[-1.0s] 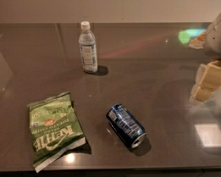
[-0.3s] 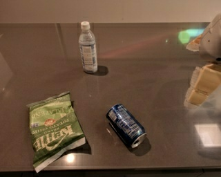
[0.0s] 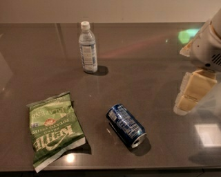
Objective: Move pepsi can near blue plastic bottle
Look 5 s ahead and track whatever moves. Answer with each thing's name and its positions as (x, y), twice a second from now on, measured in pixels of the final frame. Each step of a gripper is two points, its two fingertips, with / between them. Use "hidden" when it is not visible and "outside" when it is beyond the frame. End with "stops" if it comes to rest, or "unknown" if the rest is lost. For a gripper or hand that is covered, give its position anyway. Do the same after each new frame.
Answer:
blue Pepsi can: (126, 125) (126, 125) (126, 125) (126, 125) (126, 125) (126, 125) (125, 120) (124, 110) (125, 93) (122, 76) (117, 71)
robot gripper: (179, 112)/(181, 53) (160, 125)/(167, 64) (139, 139)/(150, 78) (125, 147)/(137, 94) (119, 149)/(133, 105) (119, 147)/(132, 113) (123, 140)/(132, 117) (125, 128)/(133, 112) (126, 110)/(133, 95) (124, 92)/(131, 78) (119, 84)/(125, 72)

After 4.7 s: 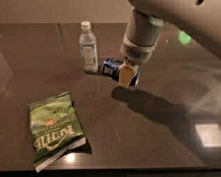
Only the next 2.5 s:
blue Pepsi can: (121, 72) (115, 70) (110, 69) stops
robot gripper: (123, 87)/(129, 74) (117, 83)/(123, 71) (112, 82)/(118, 70) (111, 81)/(117, 69) (112, 81)/(117, 68) (113, 81)/(118, 67)

